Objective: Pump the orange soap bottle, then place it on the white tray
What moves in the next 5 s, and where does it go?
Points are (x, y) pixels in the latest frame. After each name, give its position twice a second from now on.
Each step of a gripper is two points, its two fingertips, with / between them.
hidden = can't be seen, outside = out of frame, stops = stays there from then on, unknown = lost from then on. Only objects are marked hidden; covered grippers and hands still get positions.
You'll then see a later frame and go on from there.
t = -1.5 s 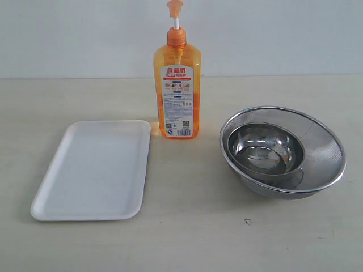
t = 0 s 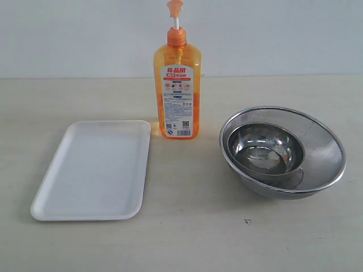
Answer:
robot's left gripper: outside outside outside outside outside outside outside (30, 70)/(32, 72) (23, 41)/(25, 42) (50, 83)/(52, 84) (58, 84)/(60, 85)

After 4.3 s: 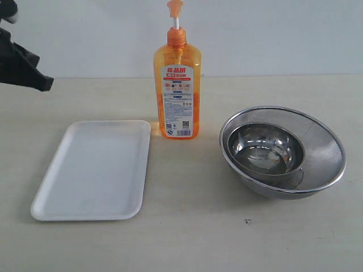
robot's left gripper: (34, 61)/(36, 62) (62, 101)/(64, 102) (59, 53)/(61, 53) (96, 69)/(98, 70) (94, 82)/(95, 83) (102, 89)/(102, 90) (108, 85)/(108, 86) (134, 75)/(134, 76) (135, 85)/(136, 86) (136, 81)/(136, 81) (130, 75)/(138, 84)

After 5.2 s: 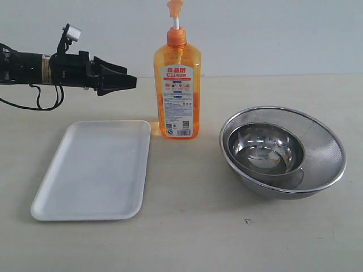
robot's left gripper: (130, 73)/(138, 82) (130, 72)/(138, 80) (134, 77)/(140, 97) (149, 71)/(153, 99) (162, 67)/(169, 97) (179, 68)/(184, 97) (181, 67)/(188, 93) (194, 66)/(200, 92) stops

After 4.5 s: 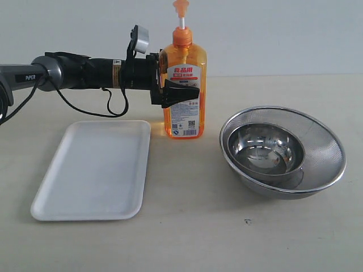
orange soap pump bottle: (183, 85) (184, 85) (184, 84) (185, 84) (183, 85) (181, 86) (177, 87) (171, 88) (168, 79) (161, 76) (160, 77)
robot's left gripper: (194, 66)/(200, 92) (194, 66)/(200, 92) (195, 70)/(199, 87) (195, 70)/(199, 87) (195, 70)/(199, 86) (193, 73)/(197, 89) (186, 75)/(189, 92) (182, 77)/(185, 95) (180, 64)/(184, 84) (174, 59)/(180, 78) (162, 61)/(174, 79)

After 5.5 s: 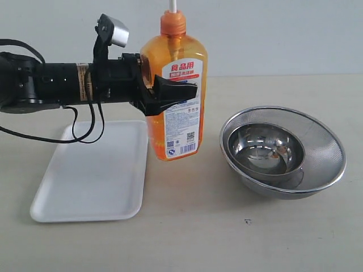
orange soap pump bottle: (175, 89) (155, 92) (153, 95) (164, 99) (174, 103) (174, 101) (174, 100) (171, 101) (170, 100) (170, 99) (169, 97)
robot's left gripper: (179, 71)/(195, 88) (161, 81)/(182, 94) (158, 83)/(186, 94) (152, 87)/(185, 94) (165, 86)/(197, 97) (167, 84)/(199, 95) (167, 84)/(199, 95) (166, 83)/(198, 95) (150, 85)/(186, 94) (135, 88)/(174, 92) (153, 79)/(191, 85)

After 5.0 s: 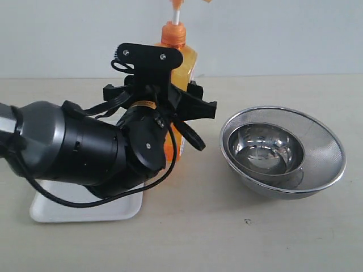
orange soap pump bottle: (169, 97) (186, 105) (194, 109) (195, 112) (196, 113) stops
robot's left gripper: (153, 79)/(191, 85) (168, 87)/(204, 97) (170, 87)/(206, 98) (177, 95)/(212, 107) (184, 97)/(219, 110) stops

